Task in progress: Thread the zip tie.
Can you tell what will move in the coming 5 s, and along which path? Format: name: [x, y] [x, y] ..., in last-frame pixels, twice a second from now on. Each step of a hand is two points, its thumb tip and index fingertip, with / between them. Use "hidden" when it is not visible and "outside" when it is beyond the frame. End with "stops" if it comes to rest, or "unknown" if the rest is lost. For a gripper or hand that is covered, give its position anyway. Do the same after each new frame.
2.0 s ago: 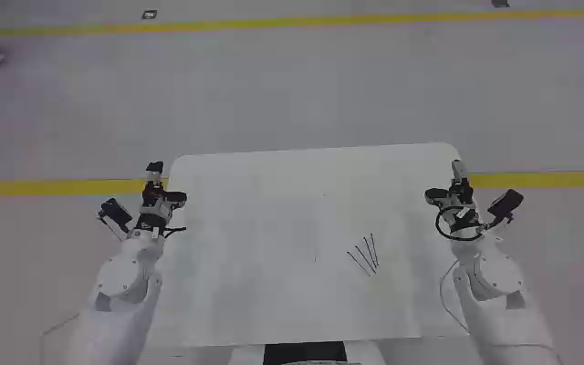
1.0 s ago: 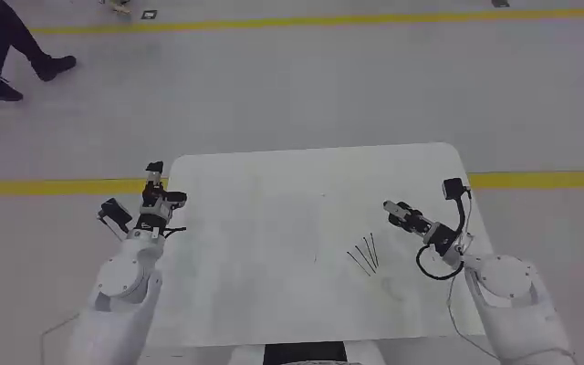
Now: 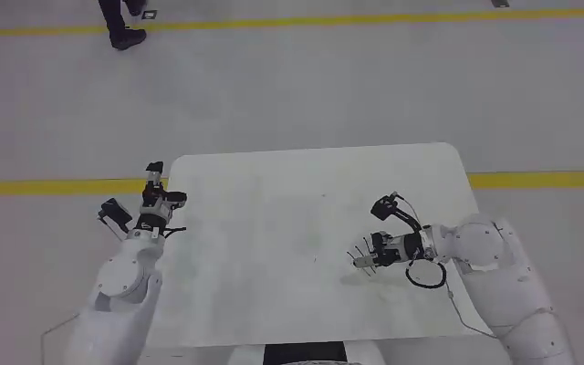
right robot hand: [354, 263]/[373, 246] [351, 267]/[369, 249] [349, 272]/[365, 252] [348, 275]/[363, 254] [356, 270]/[368, 255] [366, 260]/[366, 253] [363, 258]/[365, 251] [362, 256]/[364, 250] [361, 254]/[363, 249] [361, 251]/[362, 246] [361, 248]/[362, 243]

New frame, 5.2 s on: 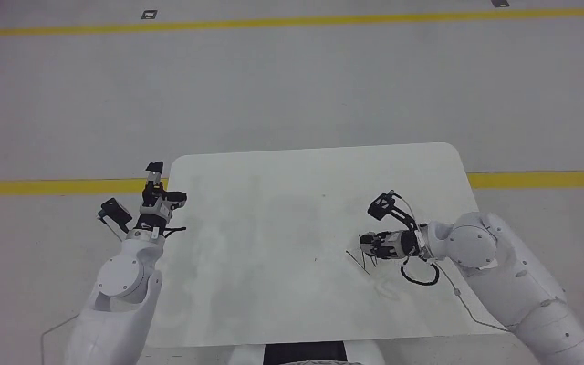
black zip tie: [362, 252] [358, 255] [343, 234] [331, 216] [328, 214] [323, 210] [322, 207] [324, 205] [319, 207] [314, 209] [312, 210]
left robot hand: [159, 163]/[184, 197] [159, 163]/[184, 197] [167, 164]/[193, 198] [200, 159]/[224, 193] [235, 167]/[252, 201] [274, 179]/[285, 212] [296, 200]/[302, 222] [297, 205]/[305, 225] [295, 202]/[306, 223] [299, 201]/[309, 222] [305, 203]/[311, 221]
right robot hand: [361, 246]/[361, 242] [358, 248]/[359, 243] [345, 230]/[348, 226] [334, 214]/[337, 212] [331, 210]/[334, 208] [327, 205]/[331, 204] [327, 201]/[330, 201] [329, 201]/[332, 200] [323, 204]/[325, 203] [318, 206]/[320, 205] [315, 207]/[318, 206]

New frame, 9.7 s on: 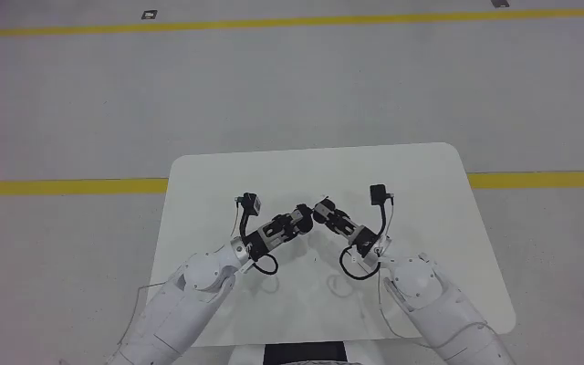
black zip tie: [312, 209] [312, 210] [310, 210] [310, 212] [310, 212] [304, 222] [298, 234] [298, 247] [298, 258] [300, 260] [303, 263]
left robot hand: [308, 208]/[310, 218] [306, 210]/[310, 218] [304, 211]/[308, 217] [303, 210]/[308, 217] [303, 211]/[308, 217] [296, 222]/[300, 227] [290, 233]/[295, 237] [290, 245]/[294, 249] [290, 255]/[293, 259] [293, 258]/[296, 261] [297, 260]/[299, 264]
right robot hand: [316, 205]/[318, 205] [315, 206]/[317, 206] [314, 207]/[316, 207] [313, 208]/[316, 208] [313, 209]/[316, 209] [328, 222]/[327, 226] [339, 234]/[335, 241] [335, 244]/[331, 251] [331, 252]/[327, 259] [327, 254]/[324, 260] [323, 255]/[320, 262]

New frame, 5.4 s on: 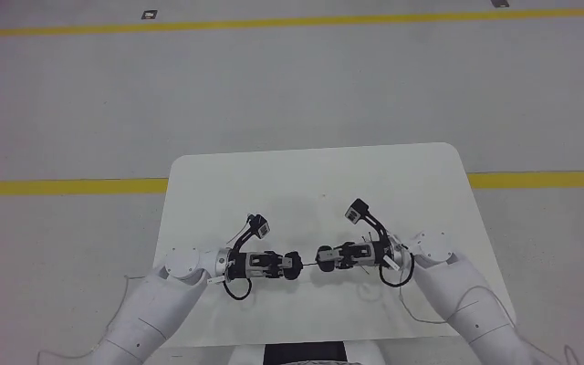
black zip tie: [305, 265] [305, 265] [305, 265] [305, 263] [304, 263] [301, 261] [302, 255] [302, 252] [304, 247] [306, 246] [306, 251]
left robot hand: [299, 262]/[301, 266] [299, 262]/[301, 266] [299, 262]/[301, 266] [300, 261]/[301, 269] [301, 260]/[302, 274] [305, 256]/[305, 271] [311, 247]/[310, 264] [313, 247]/[312, 262] [315, 248]/[315, 258] stops
right robot hand: [319, 256]/[318, 263] [321, 260]/[321, 263] [322, 262]/[323, 263] [322, 261]/[323, 262] [320, 260]/[322, 262] [318, 258]/[320, 259] [318, 250]/[320, 252] [318, 249]/[320, 251] [319, 249]/[321, 251] stops

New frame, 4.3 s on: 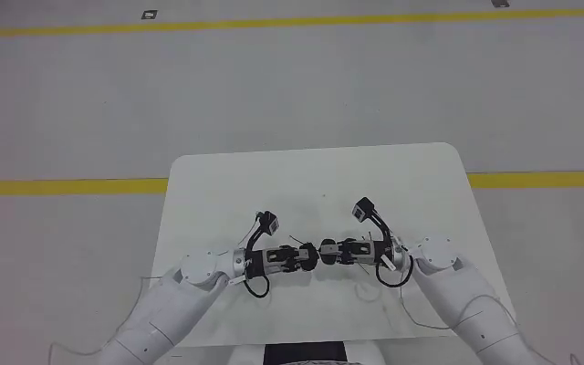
black zip tie: [306, 245] [306, 249] [307, 254] stops

